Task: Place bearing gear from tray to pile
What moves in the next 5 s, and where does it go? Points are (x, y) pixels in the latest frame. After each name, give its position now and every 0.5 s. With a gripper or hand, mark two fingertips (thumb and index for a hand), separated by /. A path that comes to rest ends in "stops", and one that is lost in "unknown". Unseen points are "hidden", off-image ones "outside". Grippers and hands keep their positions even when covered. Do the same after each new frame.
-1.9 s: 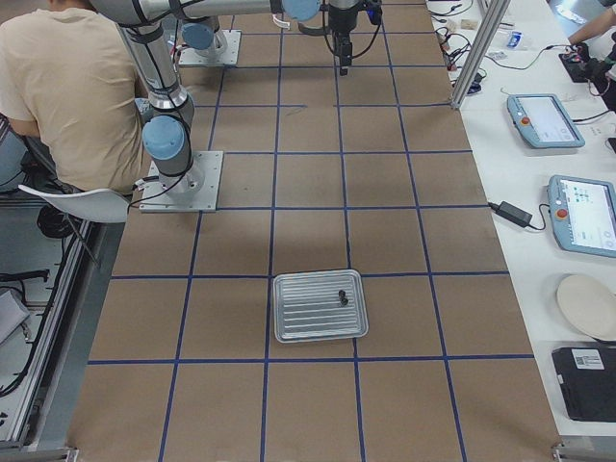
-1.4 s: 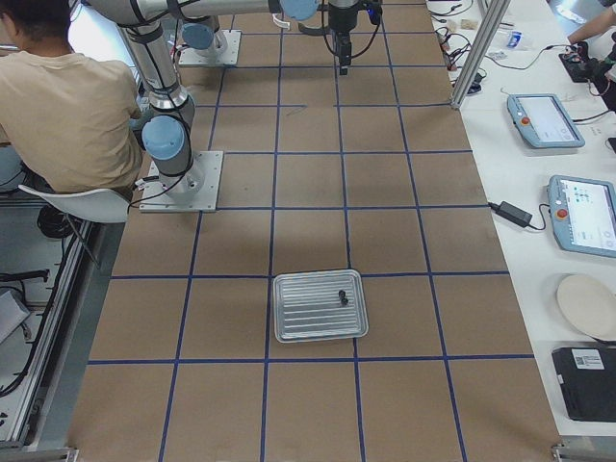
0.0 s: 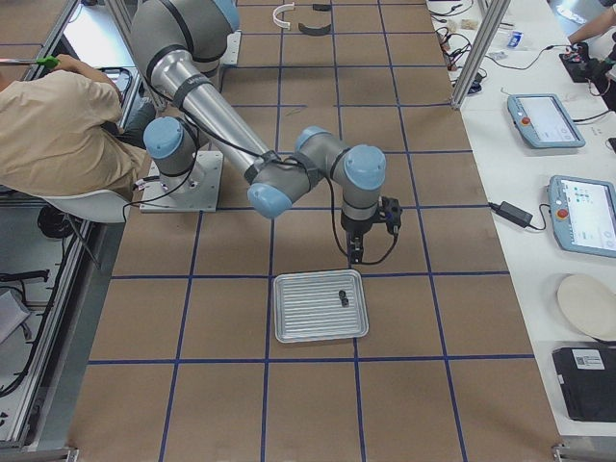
robot's right gripper: (353, 241)/(354, 270) (352, 274)/(351, 302) (353, 284)/(351, 310) (347, 293)/(345, 316) stops

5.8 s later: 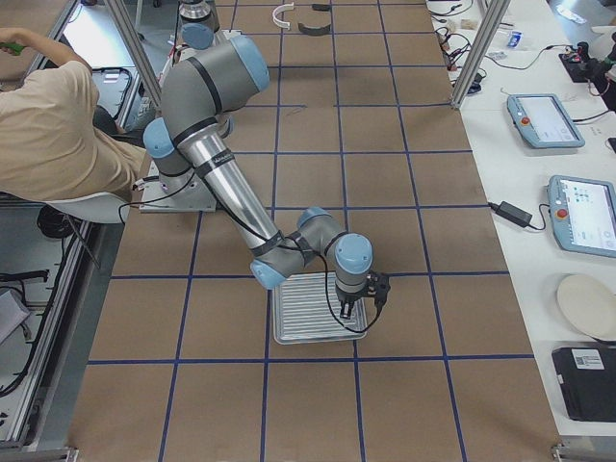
small black bearing gear: hidden hidden hidden hidden hidden hidden hidden hidden (366, 153) (346, 106) (333, 84)
robot's right gripper: (349, 299)/(346, 314) (350, 297)/(347, 312) (349, 296)/(347, 311) (350, 297)/(348, 312) (350, 298)/(348, 312) (349, 299)/(347, 312) (347, 301)/(346, 308) (362, 247)/(362, 254) (371, 139)/(371, 144) (346, 88)/(347, 92) (327, 79)/(329, 83)

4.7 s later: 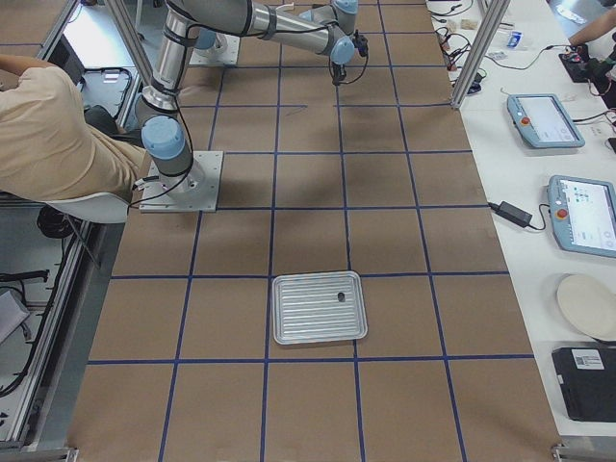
small black bearing gear: (336, 84) (330, 85) (324, 86) (324, 86) (324, 86) (324, 86) (324, 86) (324, 86) (324, 86) (332, 70) (340, 53)
seated person's hand: outside outside outside outside (45, 12)/(50, 21) (56, 12)/(60, 21) (60, 12)/(64, 21) (62, 12)/(67, 20) (66, 9)/(72, 18) (61, 10)/(67, 19) (54, 11)/(61, 22)
robot's left gripper: outside outside outside (335, 16)/(338, 30) (334, 48)/(336, 61) (328, 65)/(329, 78) (323, 74)/(323, 85) (322, 76)/(323, 86) (323, 78)/(323, 86) (325, 80)/(325, 84) (340, 58)/(340, 62)
robot's right gripper: (335, 80)/(336, 84) (330, 79)/(332, 87) (356, 90)/(359, 107) (371, 146)/(373, 168) (357, 215)/(361, 241) (346, 268)/(351, 294) (340, 285)/(345, 308) (339, 287)/(343, 307) (340, 289)/(343, 304) (340, 291)/(341, 300) (345, 286)/(346, 293)

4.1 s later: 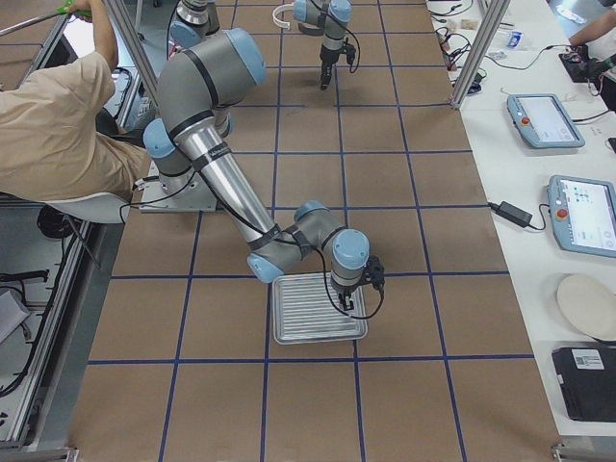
small black bearing gear: (324, 86) (333, 68) (341, 51) hidden hidden hidden hidden hidden hidden hidden hidden
small black bearing gear: hidden hidden (362, 275) (357, 224) (348, 133) (338, 100) (326, 96) (321, 93) stops
green-handled reacher stick: (35, 21) (31, 18) (28, 14) (24, 13) (17, 15) hidden hidden hidden hidden hidden hidden
seated person's hand: (66, 9)/(72, 17) (60, 10)/(66, 20) (53, 11)/(60, 22) (43, 12)/(50, 24) (30, 13)/(37, 25) outside outside outside outside outside outside
robot's left gripper: (323, 78)/(323, 86) (326, 79)/(326, 82) (342, 54)/(342, 57) (340, 13)/(340, 15) (327, 2)/(327, 4) (317, 11)/(317, 13) (316, 17)/(316, 19) (314, 18)/(314, 20) (320, 4)/(321, 13) outside/(345, 9) (344, 33)/(347, 45)
robot's right gripper: (340, 289)/(343, 303) (340, 291)/(341, 300) (347, 283)/(349, 290) (367, 199)/(368, 205) (354, 123)/(355, 128) (329, 87)/(329, 91) (323, 82)/(324, 89) (352, 70)/(354, 87) (364, 62)/(368, 81) (347, 62)/(350, 82) (344, 63)/(349, 82)

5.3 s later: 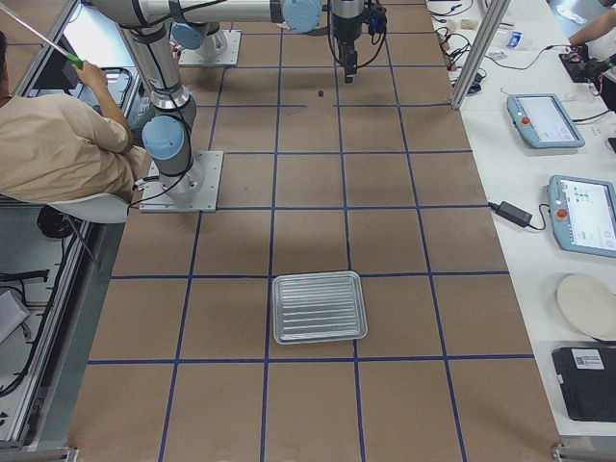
green-handled reacher stick: (38, 34) hidden hidden hidden hidden hidden hidden (123, 69) hidden hidden hidden
robot's left gripper: (341, 53)/(342, 65) (332, 76)/(330, 89) (325, 84)/(324, 94) (322, 88)/(320, 95) (321, 90)/(321, 93) (333, 78)/(332, 80) (347, 32)/(347, 34) outside/(336, 1) (319, 1)/(319, 3) (314, 10)/(314, 11) (314, 14)/(314, 15)

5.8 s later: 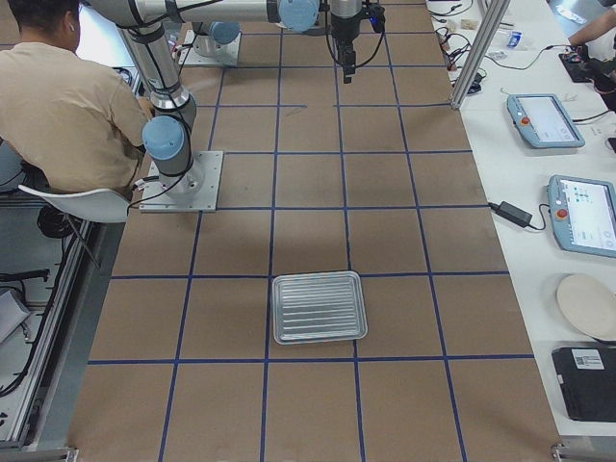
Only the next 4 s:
robot's left gripper: (314, 16)/(314, 17) (314, 15)/(315, 17) (317, 13)/(317, 16) outside/(328, 4) outside outside outside outside outside

